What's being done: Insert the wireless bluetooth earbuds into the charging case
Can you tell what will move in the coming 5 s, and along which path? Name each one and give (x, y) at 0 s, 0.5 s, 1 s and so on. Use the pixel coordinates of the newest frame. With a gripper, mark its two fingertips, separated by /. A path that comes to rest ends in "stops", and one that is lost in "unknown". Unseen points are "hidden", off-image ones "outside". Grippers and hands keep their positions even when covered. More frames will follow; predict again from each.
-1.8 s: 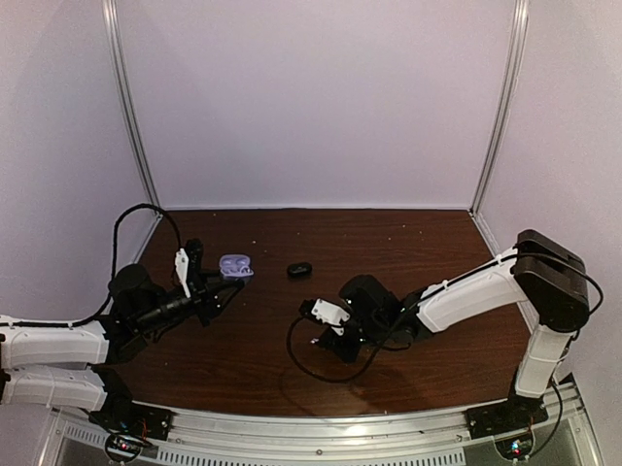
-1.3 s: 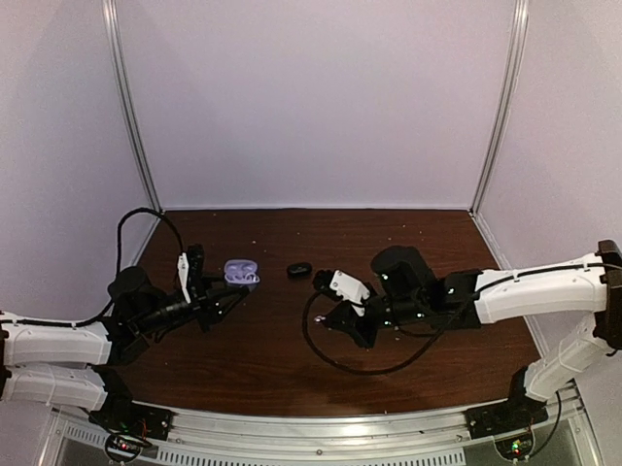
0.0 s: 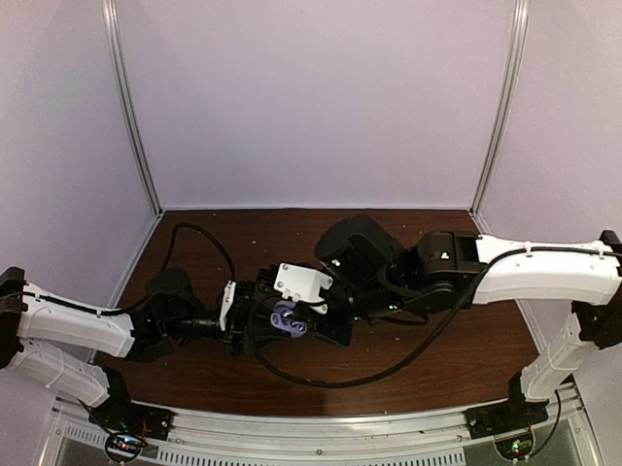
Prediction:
small lavender earbud: (288, 314) (283, 319) (279, 321) stops
robot's right gripper: (294, 317)/(294, 315) (292, 322)/(293, 318) (286, 322)/(287, 317) (283, 326)/(287, 309) (298, 311)/(303, 293) (295, 319)/(298, 305) (288, 326)/(291, 314) (286, 327)/(287, 323) (288, 330)/(290, 318) (285, 319)/(287, 309) (283, 321)/(283, 320)

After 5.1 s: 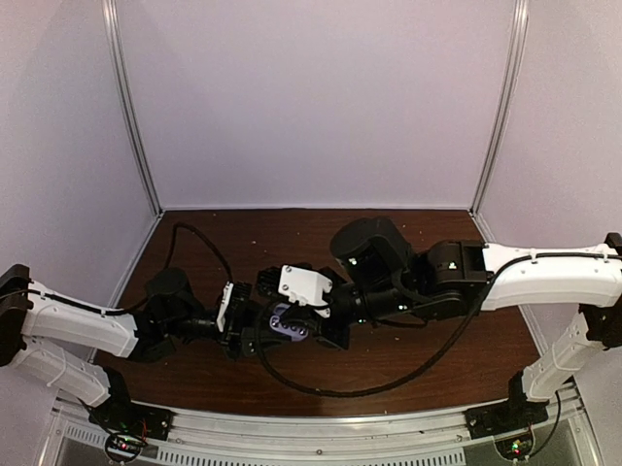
lavender charging case: (289, 322) (287, 323) (287, 321) (286, 324) (286, 319) (286, 315) (304, 301) (325, 284) (333, 280) (330, 265) (334, 268)
robot's left gripper: (292, 326)/(290, 340) (290, 325)/(288, 339) (289, 324)/(288, 338) (290, 323)/(289, 337) (290, 319)/(289, 333) (291, 315)/(289, 330) (293, 312)/(292, 326) (267, 275)/(278, 307) (224, 258)/(252, 273) (213, 264)/(243, 273) (210, 262)/(241, 267)
robot's right gripper: (282, 321)/(282, 321) (281, 329)/(282, 320) (295, 306)/(303, 274) (288, 343)/(287, 317) (306, 335)/(310, 305) (297, 333)/(301, 310) (296, 331)/(298, 317) (327, 303)/(332, 294) (333, 290)/(340, 286) (330, 279)/(339, 273) (330, 268)/(352, 257)

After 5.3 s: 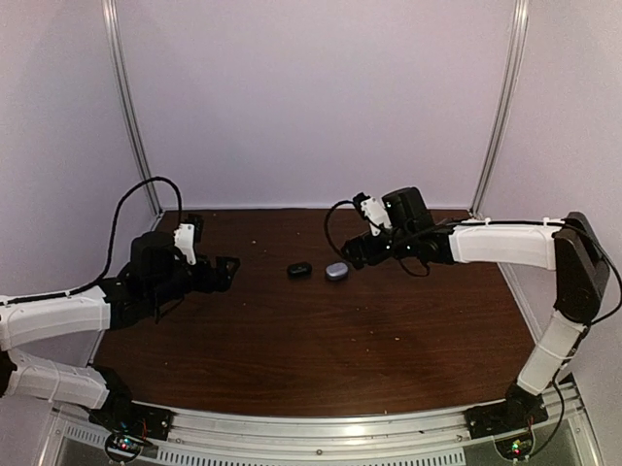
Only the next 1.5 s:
robot's left gripper: (205, 258)/(237, 261) (182, 247)/(214, 244) (181, 264)/(213, 259) (176, 278)/(208, 274)
robot's right gripper: (344, 251)/(375, 236) (395, 228)/(428, 221) (427, 263)/(460, 259) (439, 271)/(470, 268)

